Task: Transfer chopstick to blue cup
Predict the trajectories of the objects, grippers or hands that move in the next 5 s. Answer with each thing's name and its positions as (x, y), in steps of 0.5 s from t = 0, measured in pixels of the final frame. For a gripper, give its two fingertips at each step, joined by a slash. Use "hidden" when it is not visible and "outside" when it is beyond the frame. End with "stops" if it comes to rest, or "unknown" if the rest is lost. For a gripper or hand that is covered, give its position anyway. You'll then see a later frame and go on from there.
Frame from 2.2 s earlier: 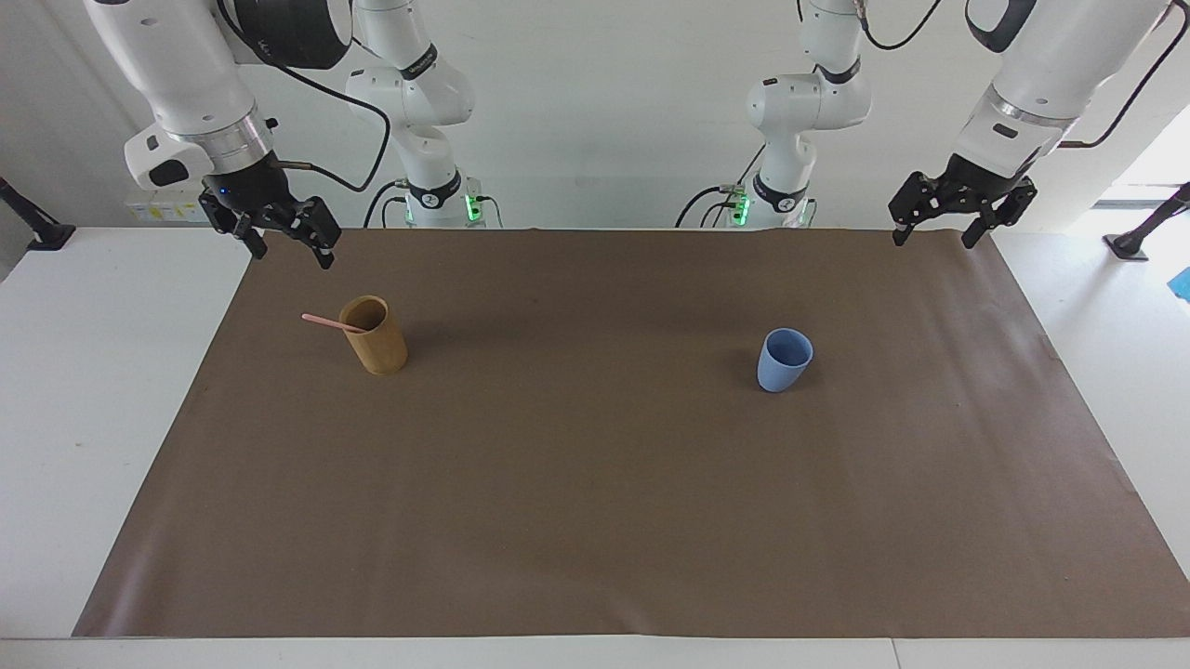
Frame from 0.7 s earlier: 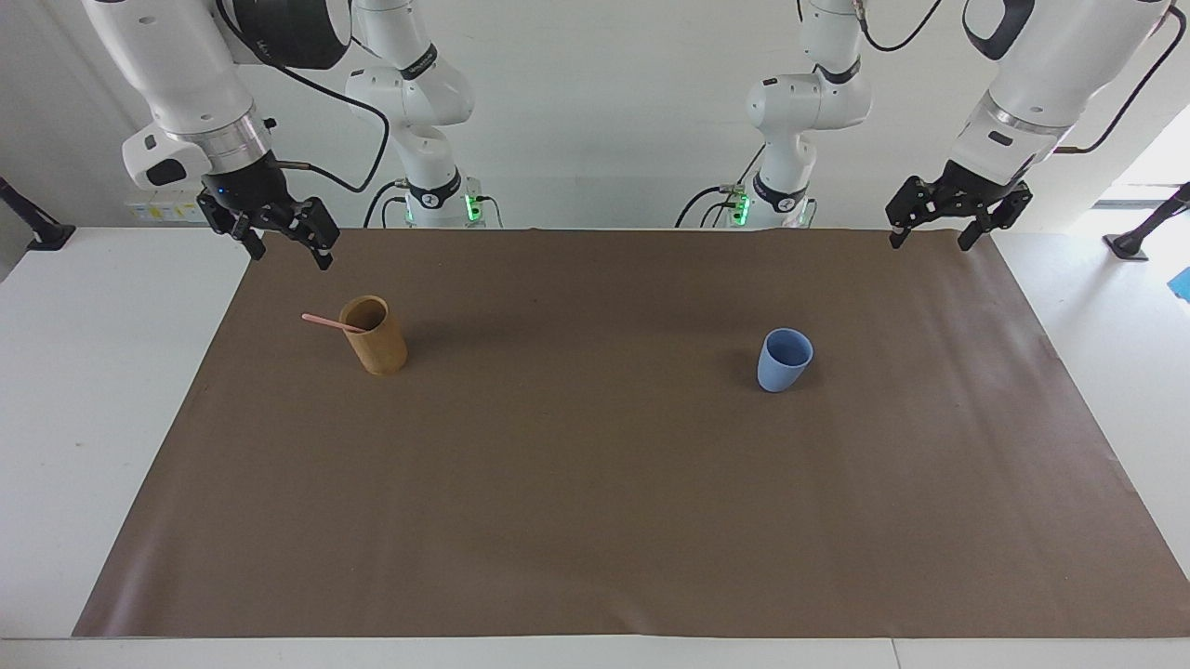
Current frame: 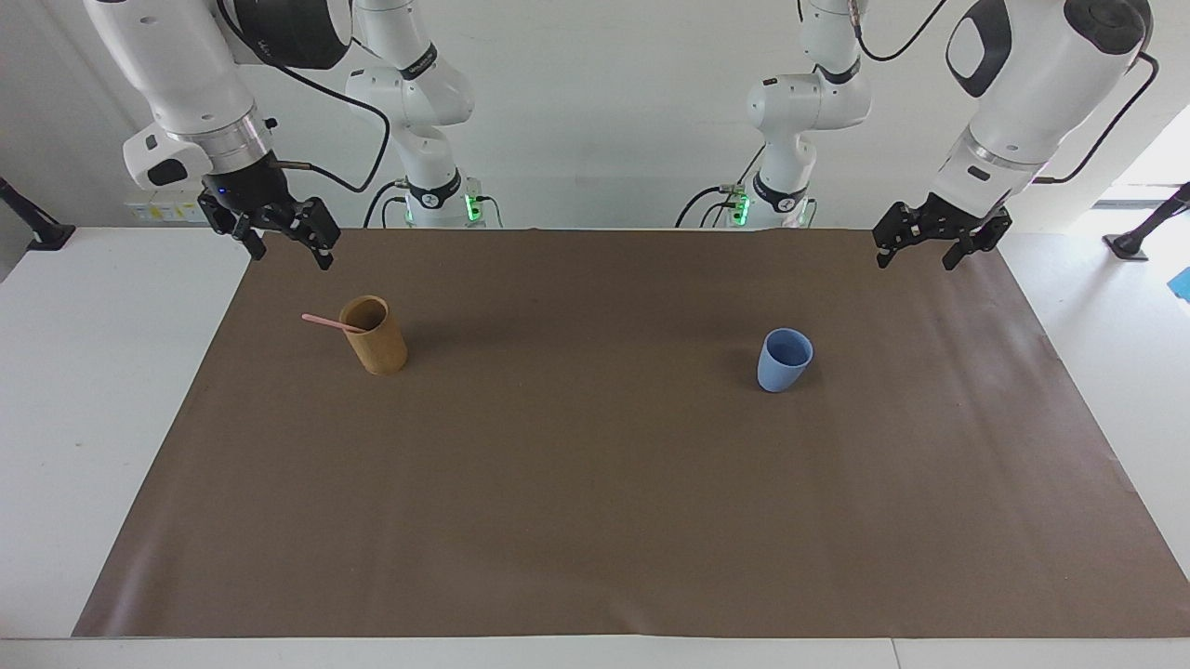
blue cup: (785, 361) (785, 361) (785, 361) (785, 361) (784, 361) (775, 360) (687, 346) (639, 347) (609, 346) stops
robot's left gripper: (879, 278)/(939, 279) (851, 314)/(906, 312) (800, 351)/(850, 346) (789, 355)/(838, 350) (798, 360)/(814, 359) (800, 360)/(802, 360) (708, 345)/(711, 345) (655, 350)/(657, 350) (628, 344)/(631, 344) (621, 347)/(624, 347) (611, 350)/(635, 351)
robot's right gripper: (262, 255)/(325, 265) (262, 255)/(325, 265) (264, 256)/(327, 265) (263, 255)/(326, 265) (258, 257)/(321, 267) (256, 264)/(322, 269) (257, 264)/(322, 270) (256, 264)/(322, 270) (253, 279)/(319, 281) (268, 320)/(327, 310) (291, 333)/(337, 321)

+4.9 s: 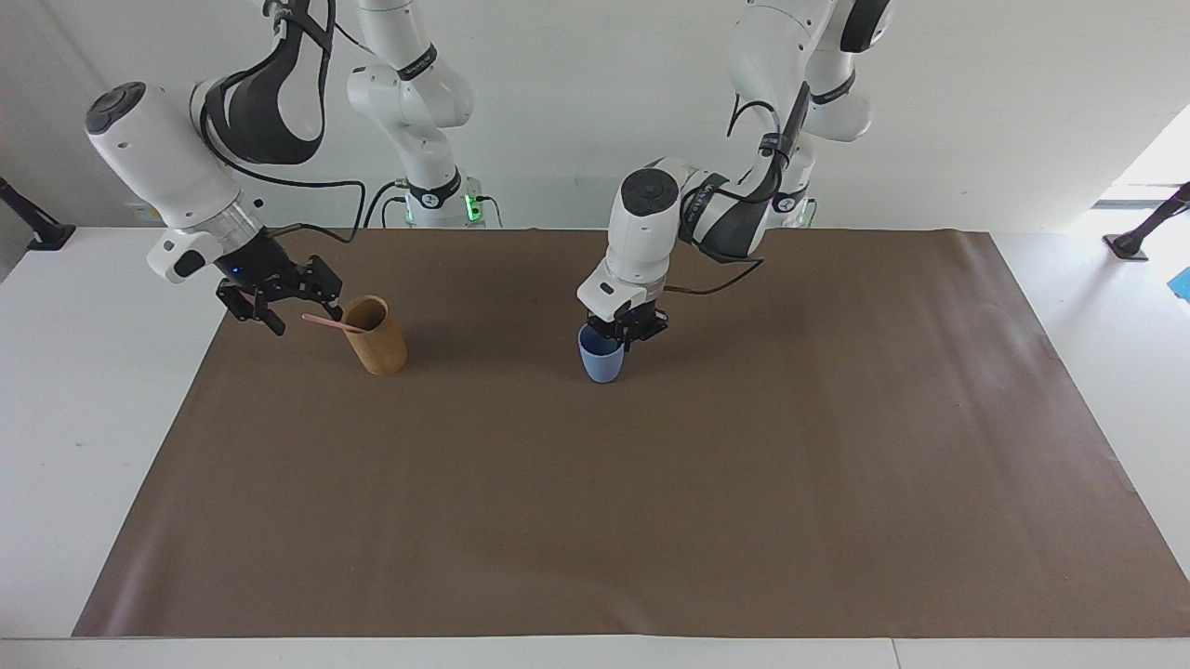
pink chopstick: (346, 327) (351, 329) (353, 327) (346, 318) (347, 296) (469, 284) (527, 302) (567, 318) (582, 329) (587, 342) (589, 347)
robot's left gripper: (614, 350)/(632, 351) (626, 345)/(679, 344) (737, 345)/(793, 340) (826, 332)/(886, 334) (875, 315)/(937, 319) (900, 265)/(966, 269) (897, 252)/(964, 257) (905, 233)/(972, 239) stops
robot's right gripper: (289, 333)/(339, 319) (320, 327)/(326, 326) (317, 321)/(322, 320) (286, 289)/(291, 288) (327, 269)/(332, 269) (417, 269)/(421, 271) (498, 286)/(501, 288) (538, 303)/(542, 304) (553, 311)/(558, 312) (553, 313)/(573, 319) (498, 301)/(548, 316)

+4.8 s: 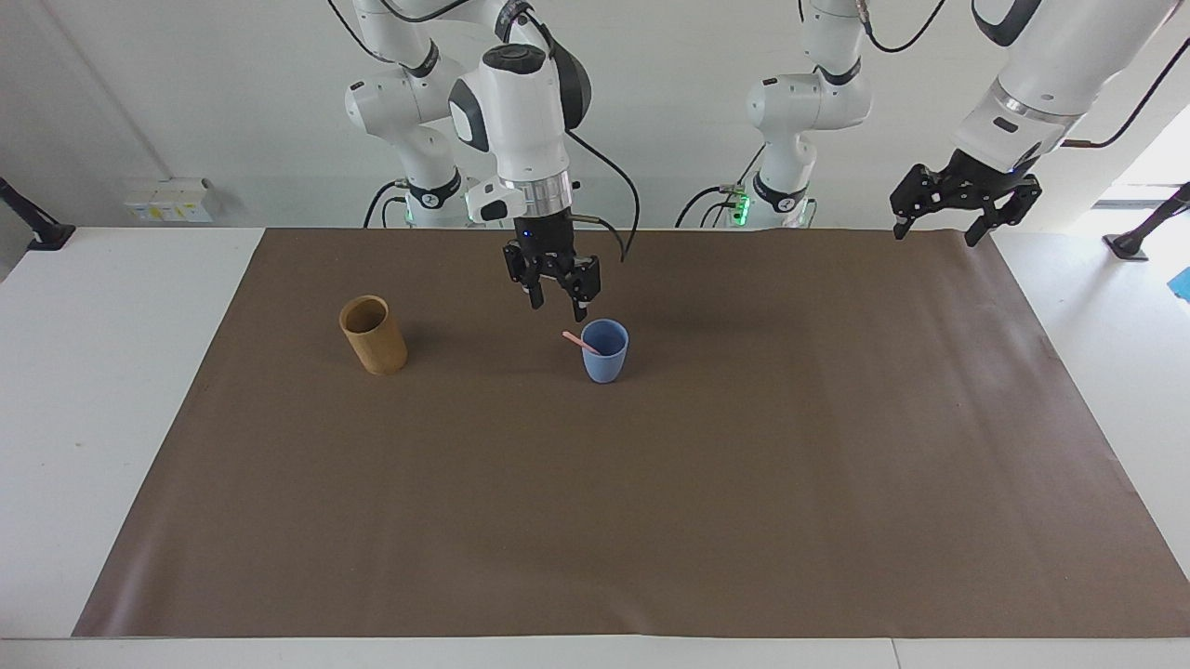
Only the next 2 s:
robot's right gripper: (537, 307)/(578, 319) (398, 279)/(452, 295) (319, 248)/(384, 256) (268, 250)/(336, 259) (267, 251)/(335, 257)

